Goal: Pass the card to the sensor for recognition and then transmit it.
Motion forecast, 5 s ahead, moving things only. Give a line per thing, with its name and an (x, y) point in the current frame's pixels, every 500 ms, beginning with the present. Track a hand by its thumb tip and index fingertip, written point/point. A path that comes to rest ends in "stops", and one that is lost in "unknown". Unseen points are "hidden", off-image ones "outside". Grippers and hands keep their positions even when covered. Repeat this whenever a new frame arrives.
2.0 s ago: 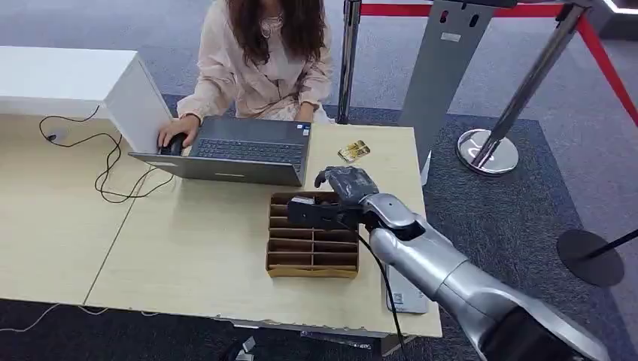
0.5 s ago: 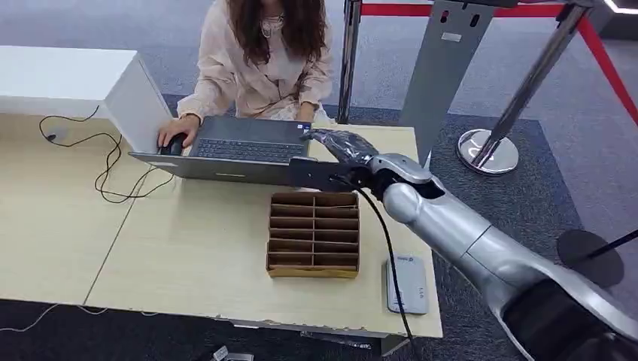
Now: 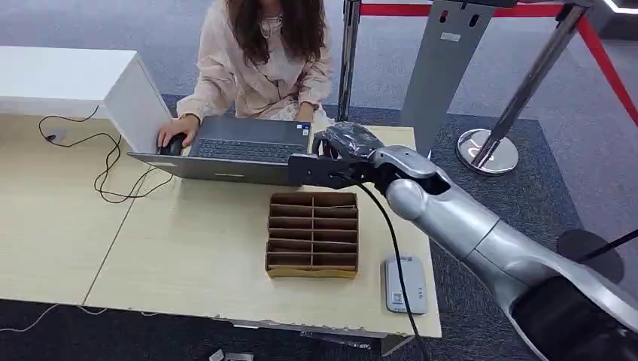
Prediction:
robot hand: (327, 160)/(315, 150) (328, 173)/(312, 154) (338, 186)/(327, 161) (348, 179)/(342, 156) (356, 174)/(349, 151) (356, 180)/(341, 156) (350, 198)/(333, 177) (341, 213)/(323, 192) (319, 230)/(301, 209) (301, 237)/(278, 204) (289, 237)/(269, 205)

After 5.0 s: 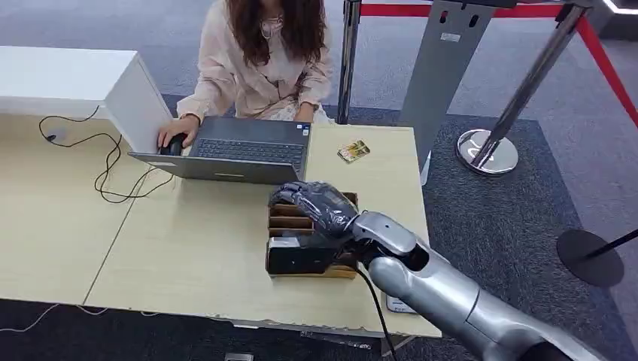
robot hand: (289, 237)/(269, 205) (281, 239)/(264, 207) (275, 239)/(258, 199) (276, 235)/(259, 189) (281, 230)/(266, 182) (289, 224)/(276, 179) (300, 214)/(289, 182) (311, 205)/(302, 186) (320, 201)/(312, 183) (332, 199)/(324, 179) (338, 194)/(332, 175)

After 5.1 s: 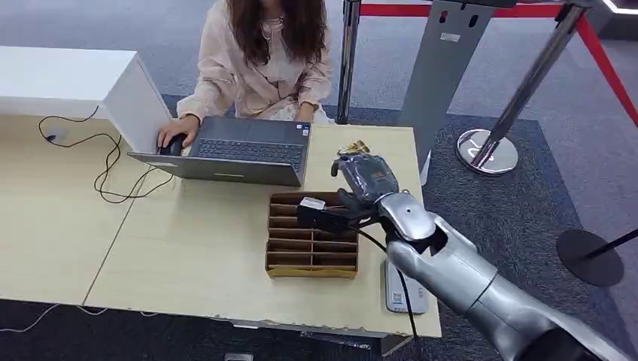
robot hand: (339, 192)/(333, 175) (333, 208)/(322, 176) (323, 221)/(309, 184) (312, 229)/(299, 191) (302, 233)/(287, 201) (303, 229)/(289, 199) (310, 226)/(297, 194) (316, 223)/(305, 191) (322, 218)/(311, 191) (327, 215)/(316, 192) (332, 212)/(322, 189)

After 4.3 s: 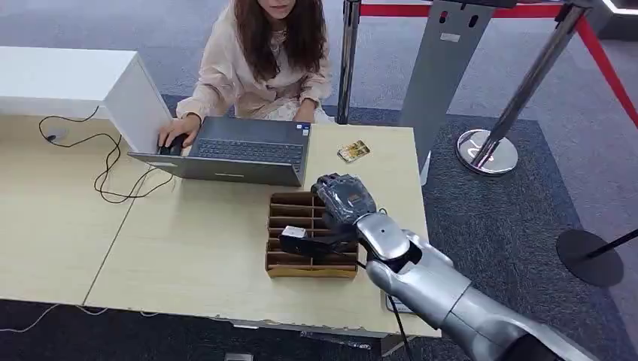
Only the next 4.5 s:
thin card: hidden hidden hidden (336, 209) (336, 209) (338, 207) (337, 198) hidden hidden (299, 134)
robot hand: (325, 216)/(313, 192) (330, 214)/(320, 190) (335, 211)/(327, 188) (339, 208)/(332, 187) (340, 208)/(335, 191) (341, 206)/(337, 194) (342, 197)/(336, 185) (341, 172)/(334, 158) (335, 147)/(326, 128) (303, 142)/(294, 120)
human hand on the right: (294, 121)/(299, 128) (294, 121)/(299, 128) (294, 121)/(299, 128) (294, 121)/(299, 128) (294, 121)/(299, 128) (294, 121)/(299, 128) (300, 113)/(303, 120) (315, 114)/(330, 123) (322, 139)/(326, 154) outside

